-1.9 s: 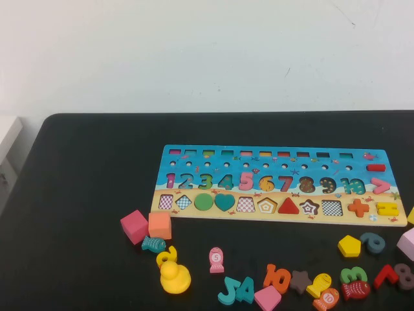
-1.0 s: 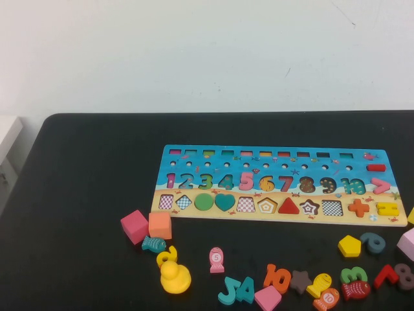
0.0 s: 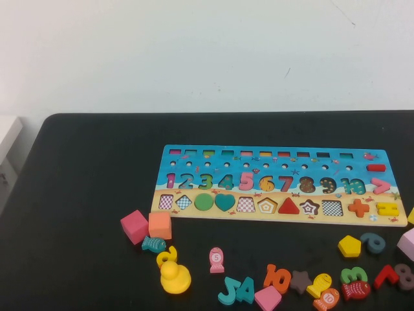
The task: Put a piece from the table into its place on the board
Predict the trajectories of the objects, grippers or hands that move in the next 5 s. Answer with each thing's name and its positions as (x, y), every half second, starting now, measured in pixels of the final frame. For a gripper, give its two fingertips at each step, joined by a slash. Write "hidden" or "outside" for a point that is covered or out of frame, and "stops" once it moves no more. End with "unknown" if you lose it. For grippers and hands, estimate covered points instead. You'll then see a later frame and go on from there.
robot's right gripper: outside outside outside outside (337, 239)/(363, 234) (341, 254)/(369, 250) (336, 245)/(363, 241) (335, 243)/(363, 239) (335, 243)/(362, 239) (335, 249)/(363, 246) (335, 248)/(361, 245)

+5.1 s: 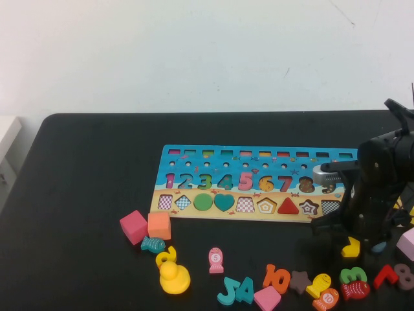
yellow pentagon piece: (349, 246) (348, 246) (334, 242) (308, 193) (274, 191) (268, 201) (267, 199) (267, 202) (270, 205) (276, 206) (280, 205)
wooden puzzle board: (277, 185) (277, 185) (277, 185) (277, 185) (277, 185) (277, 185) (277, 185) (277, 185) (279, 186) (283, 187) (286, 189)
robot's right gripper: (336, 248)/(360, 246) (336, 248)/(359, 245) (322, 241)/(344, 242) (295, 193)/(317, 194) (257, 203)/(278, 201) (255, 199)/(275, 197) (256, 198)/(276, 197) (255, 204)/(275, 203) (261, 202)/(281, 202) (261, 208)/(282, 206) (271, 209)/(292, 206)

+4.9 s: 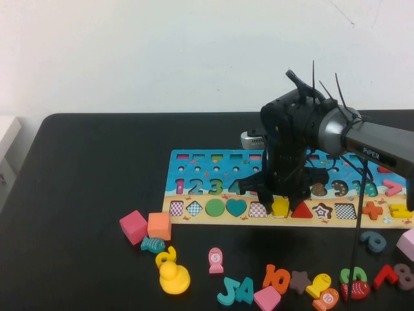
yellow pentagon piece: (280, 207) (279, 197) (281, 199) (284, 207) (287, 205) (280, 205) (278, 207) (278, 200) (277, 188) (274, 179) (274, 189)
robot's right gripper: (270, 209)/(291, 206) (271, 207)/(292, 204) (274, 199)/(295, 195) (273, 212)/(294, 207) (273, 211)/(294, 207) (278, 209)/(298, 204) (266, 208)/(287, 206) (271, 212)/(292, 209) (271, 209)/(292, 207) (259, 181)/(280, 177) (263, 191)/(285, 186)

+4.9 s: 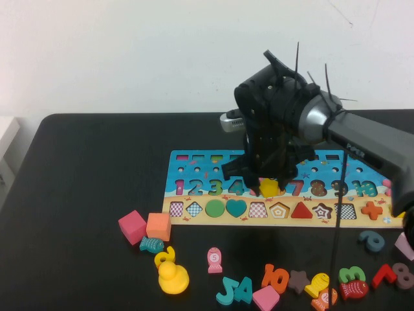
yellow pentagon piece: (269, 187) (292, 198) (289, 177) (304, 179) (311, 179) (283, 221) (285, 193) (285, 198) (287, 209) stops
robot's right gripper: (258, 190)/(280, 185) (281, 202)/(303, 196) (277, 179)/(300, 173) (292, 182)/(316, 175) (295, 179)/(320, 175) (271, 221)/(293, 217) (274, 196)/(295, 190) (276, 201)/(297, 195) (277, 214)/(298, 211) (276, 211)/(297, 209) (270, 207)/(291, 205)

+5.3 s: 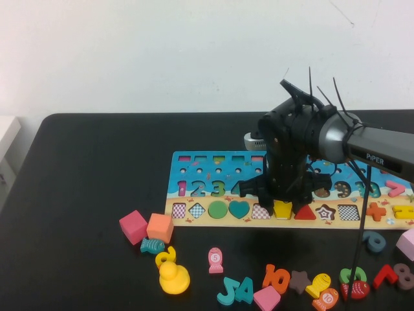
yellow pentagon piece: (283, 209) (284, 210) (287, 206) (290, 202) (290, 210) (289, 210) stops
robot's right gripper: (273, 210)/(294, 208) (272, 211)/(294, 210) (277, 205)/(299, 203) (282, 212)/(304, 208) (280, 212)/(301, 208) (280, 214)/(301, 210) (279, 213)/(300, 210) (276, 212)/(298, 210) (282, 214)/(308, 212) (268, 202)/(292, 198) (281, 143)/(282, 142)

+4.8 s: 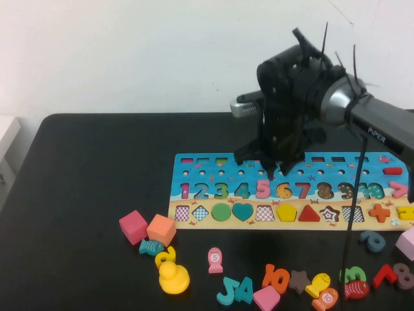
robot's right gripper: (269, 175)/(283, 171) (298, 78)/(299, 78) (318, 21)/(320, 20) (317, 10)/(319, 9) outside outside outside outside outside outside outside

